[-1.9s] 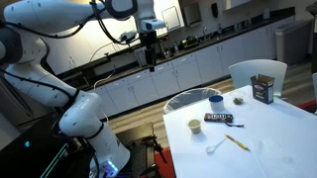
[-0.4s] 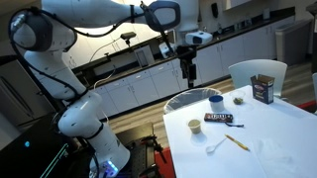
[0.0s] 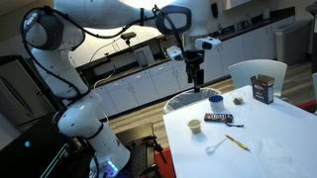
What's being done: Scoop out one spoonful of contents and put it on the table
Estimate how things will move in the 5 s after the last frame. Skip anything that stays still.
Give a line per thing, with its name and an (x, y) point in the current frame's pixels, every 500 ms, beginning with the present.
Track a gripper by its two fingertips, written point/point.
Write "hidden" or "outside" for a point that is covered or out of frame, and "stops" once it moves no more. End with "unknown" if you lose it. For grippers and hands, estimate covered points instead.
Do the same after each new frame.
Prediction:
gripper: (198, 92)/(191, 83) (212, 104)/(203, 95) (222, 127)/(212, 117) (227, 133)/(215, 124) (226, 140)/(214, 130) (226, 146)/(215, 137) (224, 143)/(220, 140) (222, 142)/(220, 141) (220, 142)/(218, 140) (223, 144)/(214, 137) (223, 145)/(212, 136)

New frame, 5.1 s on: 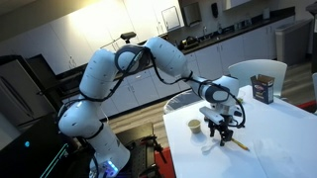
white plastic spoon: (212, 146) (211, 146) (210, 144) (205, 133) (202, 122) (202, 114) (200, 114) (200, 113) (200, 113) (200, 115) (200, 117)
gripper: (222, 146)/(212, 137) (218, 144)/(215, 141) (216, 143)/(215, 142) (211, 132)/(210, 130) (207, 116)/(206, 115) (207, 106)/(205, 105) (202, 108)/(201, 107) (203, 108)/(202, 107) (204, 103)/(203, 103) (204, 107)/(202, 106) (203, 109)/(202, 108)

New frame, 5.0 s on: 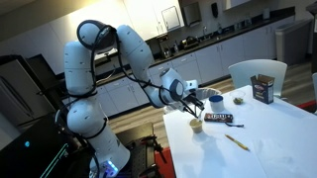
white plastic spoon: (200, 117) (200, 117) (198, 118) (197, 119) (196, 120) stops
gripper: (203, 109)/(202, 108) (202, 110)/(201, 109) (201, 113)/(199, 113) (200, 115)/(199, 114) (200, 115)/(199, 115) (198, 118)/(197, 117) stops

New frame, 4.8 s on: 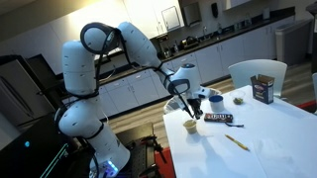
white plastic spoon: (194, 121) (194, 121) (195, 120) (194, 117) (194, 115) (194, 117) (193, 118) (193, 120) (193, 124) (194, 128) (195, 134)
gripper: (199, 119)/(198, 118) (200, 118)/(199, 117) (200, 117)/(199, 115) (199, 114)/(199, 113) (199, 112)/(198, 111) (200, 114)/(199, 112) (199, 117)/(198, 115) (199, 118)/(198, 116) (199, 122)/(199, 121) (200, 129)/(199, 128) (201, 136)/(201, 134)

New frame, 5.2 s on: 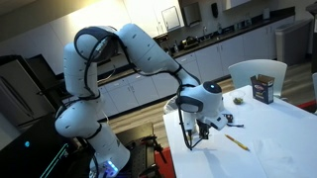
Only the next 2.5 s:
white plastic spoon: (196, 136) (198, 140) (199, 143) stops
gripper: (202, 138)/(201, 136) (203, 143)/(203, 141) (204, 145)/(204, 143) (205, 146)/(204, 142) (205, 149)/(205, 138) (201, 144)/(201, 131)

